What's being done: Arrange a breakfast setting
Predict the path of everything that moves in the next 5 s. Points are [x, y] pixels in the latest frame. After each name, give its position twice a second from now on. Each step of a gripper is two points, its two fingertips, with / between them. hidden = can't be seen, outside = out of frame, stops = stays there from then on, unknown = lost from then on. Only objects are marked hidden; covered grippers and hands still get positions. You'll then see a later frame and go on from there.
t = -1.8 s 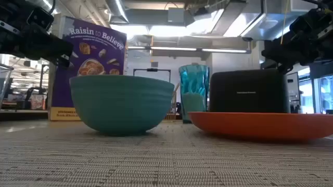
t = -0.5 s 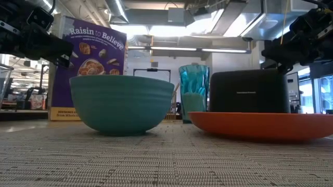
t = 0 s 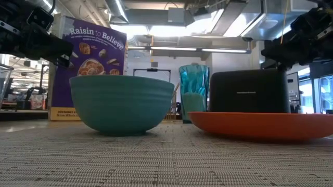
robot's left gripper: [72, 48]/[72, 48] [72, 48]/[72, 48] [77, 31]/[77, 31] outside outside outside outside [64, 26]/[69, 19] [75, 18]/[80, 10] [65, 20]/[70, 14] [55, 39]/[63, 34]
robot's right gripper: [261, 53]/[261, 53] [259, 44]/[259, 44] [258, 28]/[258, 28] [260, 21]/[260, 21] [258, 1]/[258, 14] [246, 2]/[247, 18] [237, 12]/[240, 27] [236, 14]/[241, 30] [235, 16]/[241, 33] [235, 16]/[241, 33] [234, 19]/[239, 35]

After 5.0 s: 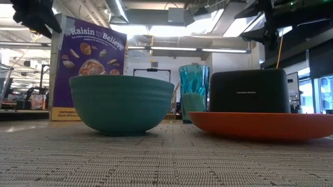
purple cereal box: [89, 71] [89, 72] [91, 67] [106, 43] [127, 30] [133, 28] [130, 31] [132, 28] [134, 20] [129, 7] [124, 0]
robot's left gripper: [55, 39]/[63, 34] [63, 54]/[70, 53] [75, 49]/[75, 49] [84, 15]/[84, 15] [112, 3]/[112, 3] outside [111, 7]/[111, 7] [113, 2]/[113, 2] outside outside outside
robot's right gripper: [234, 19]/[239, 35] [233, 16]/[236, 34] [224, 2]/[226, 17] outside outside outside outside outside outside outside outside

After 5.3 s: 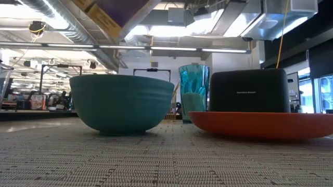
purple cereal box: [124, 0] [98, 2] [98, 13] [104, 21] [104, 24] [105, 24] [105, 23] [106, 23] stops
robot's left gripper: outside outside [81, 12]/[74, 11] [95, 14]/[88, 16] [106, 6]/[100, 10] [113, 5]/[107, 8] outside outside outside stops

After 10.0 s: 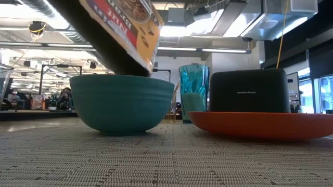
purple cereal box: [110, 23] [111, 23] [113, 23] [119, 24] [124, 24] [134, 21] [137, 10] [133, 3] [123, 20] [108, 56] [103, 67]
robot's left gripper: outside outside outside outside outside outside/[117, 0] outside [98, 8]/[92, 8] [97, 39]/[97, 38] [94, 65]/[97, 65] [87, 80]/[90, 81]

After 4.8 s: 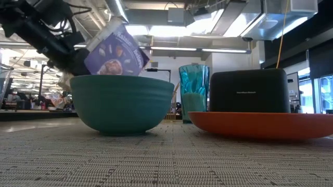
purple cereal box: [105, 66] [100, 67] [107, 72] [109, 74] stops
robot's left gripper: [89, 77]/[92, 77] [87, 82]/[91, 82] [82, 84]/[92, 83] [88, 59]/[98, 57] [91, 23]/[99, 16] outside outside [148, 0]/outside outside outside [146, 3]/outside
robot's right gripper: outside outside outside outside [212, 10]/[219, 17] [220, 35]/[226, 41] [228, 47]/[233, 50] [219, 52]/[223, 54] [231, 72]/[235, 74] [236, 75]/[239, 77] [236, 72]/[236, 72]

